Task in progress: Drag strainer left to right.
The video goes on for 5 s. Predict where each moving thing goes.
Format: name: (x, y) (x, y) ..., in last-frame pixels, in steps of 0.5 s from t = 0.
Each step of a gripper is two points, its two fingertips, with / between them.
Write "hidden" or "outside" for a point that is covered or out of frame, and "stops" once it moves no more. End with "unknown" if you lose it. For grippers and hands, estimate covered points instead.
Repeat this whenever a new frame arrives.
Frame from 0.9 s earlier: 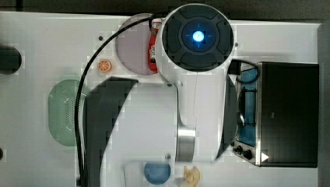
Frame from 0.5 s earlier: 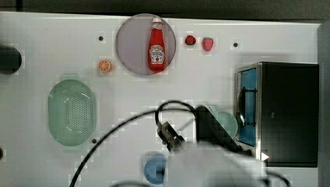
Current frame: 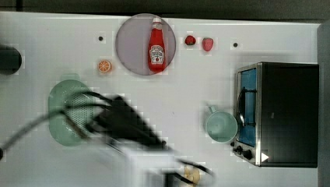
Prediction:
green oval strainer: (72, 112) (72, 112) (72, 112) (72, 112) (72, 113) (76, 113) (90, 113) (114, 111) (139, 111) (156, 111) (175, 114)
gripper: (146, 155)/(116, 122) (75, 143)/(57, 120) (61, 143)/(54, 118) (77, 129)/(75, 107) (88, 131)/(89, 111) (92, 128)/(92, 108) (107, 128)/(108, 107) (130, 123)/(133, 102) (153, 123)/(155, 102) (170, 121)/(171, 101) (188, 125)/(190, 104)

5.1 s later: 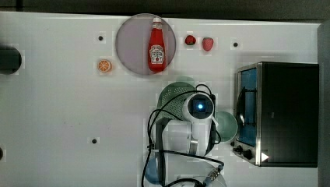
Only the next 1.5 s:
gripper: (191, 125)/(193, 105) (193, 124)/(189, 103) (185, 125)/(171, 102) (198, 139)/(175, 106)

